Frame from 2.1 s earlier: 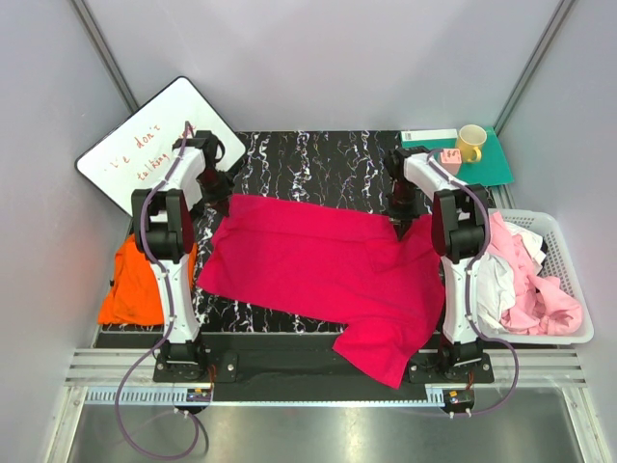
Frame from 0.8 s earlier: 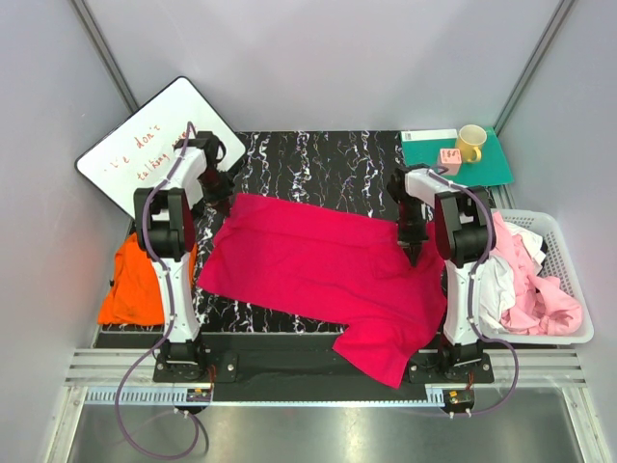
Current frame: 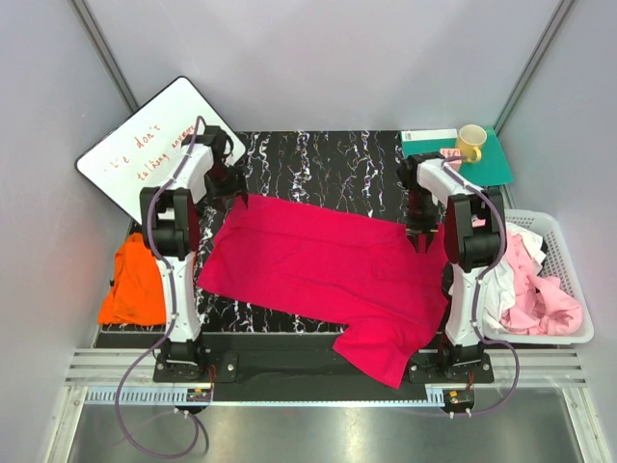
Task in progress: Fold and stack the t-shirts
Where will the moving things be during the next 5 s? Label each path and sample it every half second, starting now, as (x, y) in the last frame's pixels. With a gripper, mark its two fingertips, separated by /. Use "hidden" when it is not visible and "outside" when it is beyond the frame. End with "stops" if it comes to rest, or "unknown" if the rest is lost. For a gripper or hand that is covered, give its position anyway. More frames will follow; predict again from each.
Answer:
red t-shirt: (335, 274) (337, 274) (338, 275) (336, 270) (330, 249) (328, 242) stops
robot's left gripper: (227, 211)/(247, 206) (236, 213)/(252, 210) (247, 211)/(247, 211) (240, 209)/(240, 209) (227, 202)/(228, 202) (200, 193)/(227, 178) (199, 241)/(228, 227) (199, 273)/(226, 261) (202, 267)/(227, 255) (202, 269)/(227, 258) (203, 270)/(225, 261)
robot's right gripper: (420, 252)/(427, 252) (424, 245)/(451, 247) (434, 256)/(434, 256) (429, 239)/(429, 239) (414, 205)/(414, 205) (402, 179)/(431, 184) (412, 232)/(441, 248) (403, 310)/(426, 329) (398, 303)/(421, 321) (364, 283)/(390, 284) (358, 311)/(382, 302)

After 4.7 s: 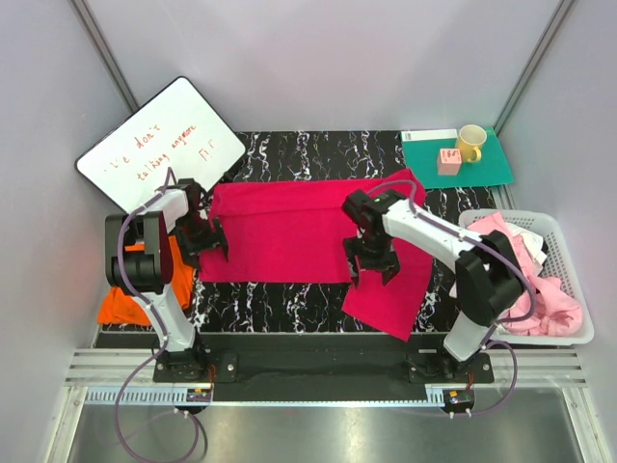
red t-shirt: (327, 241) (327, 241) (327, 241) (327, 241) (327, 240) (326, 239) (325, 232) (323, 220) (321, 217) (319, 214) (318, 213)
robot's left gripper: (202, 269)/(226, 259) (202, 270)/(225, 261) (198, 267)/(223, 259) (196, 269)/(220, 261) (203, 277)/(217, 272) (210, 278)/(210, 278) (210, 249)/(210, 249) (216, 229)/(216, 229) (217, 220)/(217, 220) stops
robot's right gripper: (357, 287)/(383, 284) (359, 319)/(382, 309) (366, 327)/(381, 317) (384, 318)/(384, 318) (380, 314)/(380, 314) (377, 312)/(377, 312) (372, 278)/(372, 278) (388, 237)/(388, 237) (399, 215)/(399, 215) (396, 209)/(396, 209) (384, 189)/(411, 181)

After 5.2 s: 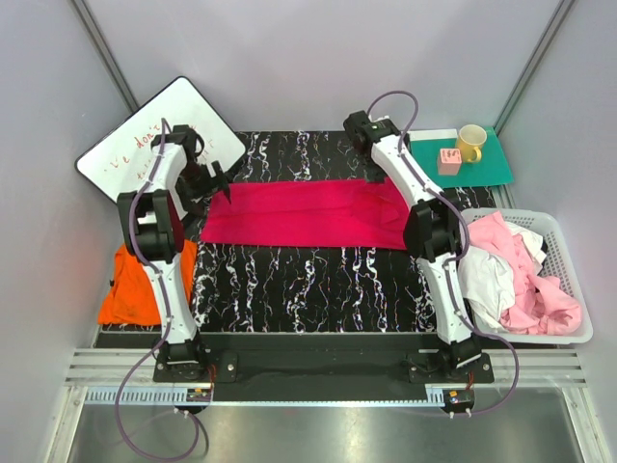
red t-shirt: (318, 213) (318, 213) (318, 213) (318, 213) (318, 220) (318, 222) (318, 222) (313, 225) (308, 231) (303, 237) (298, 243)
robot's left gripper: (203, 215)/(229, 202) (195, 207)/(224, 195) (203, 228)/(230, 216) (220, 223)/(221, 223) (213, 247)/(239, 238) (223, 194)/(223, 194) (231, 211)/(231, 211) (230, 229)/(230, 229) (241, 282)/(241, 282) (279, 272)/(279, 272) (281, 203)/(295, 203)
robot's right gripper: (386, 181)/(414, 173) (386, 182)/(417, 178) (365, 212)/(395, 210) (344, 202)/(371, 203) (347, 208)/(374, 209) (388, 230)/(388, 230) (390, 242)/(390, 242) (386, 227)/(386, 227) (375, 207)/(375, 207) (348, 198)/(348, 198) (376, 174)/(383, 175)

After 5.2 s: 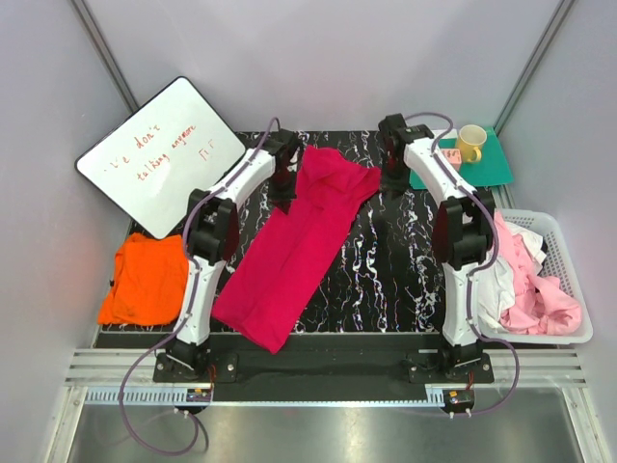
red t-shirt: (296, 245) (296, 245) (295, 245) (299, 235) (302, 232) (302, 232) (302, 232) (302, 232) (300, 233) (301, 233) (321, 246)
robot's left gripper: (288, 212)/(288, 212) (273, 211)/(283, 211) (259, 214)/(260, 214) (261, 236)/(261, 236) (247, 228)/(269, 226) (232, 256)/(256, 253) (235, 281)/(256, 277) (235, 284)/(256, 281) (235, 284)/(255, 282) (235, 283)/(255, 281) (236, 281)/(259, 278)
robot's right gripper: (386, 197)/(392, 198) (366, 195)/(388, 208) (362, 191)/(364, 193) (353, 166)/(357, 169) (355, 162)/(374, 176) (351, 241)/(369, 255) (317, 288)/(337, 294) (310, 322)/(328, 323) (298, 324)/(307, 324) (309, 327)/(309, 327) (353, 344)/(353, 344)

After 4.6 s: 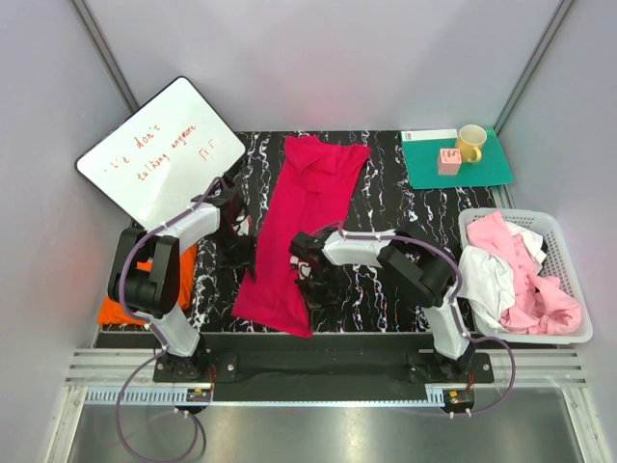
red t-shirt: (301, 233) (322, 246) (331, 247) (331, 247) (331, 247) (331, 247) (331, 246) (331, 237) (331, 230) stops
robot's left gripper: (236, 282)/(255, 280) (235, 283)/(260, 280) (243, 286)/(265, 282) (274, 305)/(291, 303) (299, 248)/(299, 248) (303, 229)/(303, 229) (303, 229)/(303, 229) (304, 213)/(304, 213) (297, 203)/(301, 202) (277, 225)/(297, 219) (269, 297)/(289, 290)
robot's right gripper: (314, 329)/(314, 329) (360, 346)/(360, 346) (344, 321)/(375, 318) (371, 323)/(399, 330) (358, 269)/(358, 269) (360, 225)/(360, 225) (354, 223)/(354, 223) (351, 213)/(351, 213) (353, 195)/(355, 196) (367, 209)/(394, 219) (372, 302)/(395, 318)

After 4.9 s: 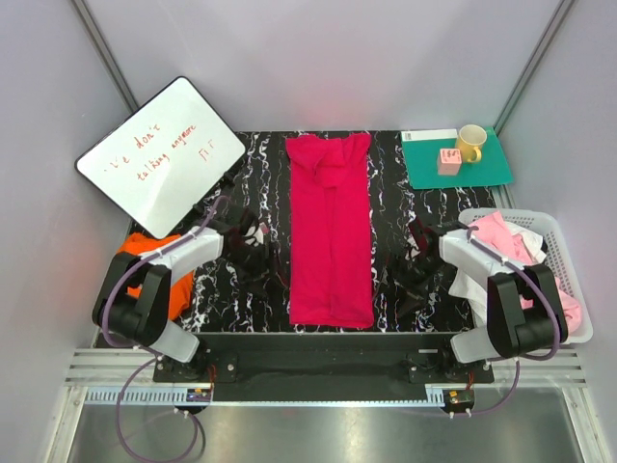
red t-shirt: (331, 230) (331, 230) (331, 230) (331, 230) (331, 230) (331, 230) (335, 229) (334, 216) (334, 209) (336, 207) (336, 205)
robot's left gripper: (267, 294)/(287, 286) (282, 308)/(299, 302) (294, 309)/(308, 303) (285, 318)/(301, 313) (288, 325)/(304, 320) (295, 324)/(295, 324) (295, 287)/(295, 287) (295, 250)/(295, 250) (293, 231)/(293, 231) (296, 221)/(296, 221) (267, 219)/(297, 216)
robot's right gripper: (373, 299)/(397, 314) (367, 307)/(385, 321) (360, 297)/(373, 308) (362, 301)/(375, 312) (365, 311)/(377, 321) (362, 315)/(362, 315) (367, 313)/(367, 313) (365, 265)/(365, 265) (365, 237)/(365, 237) (369, 232)/(369, 232) (355, 211)/(381, 222)

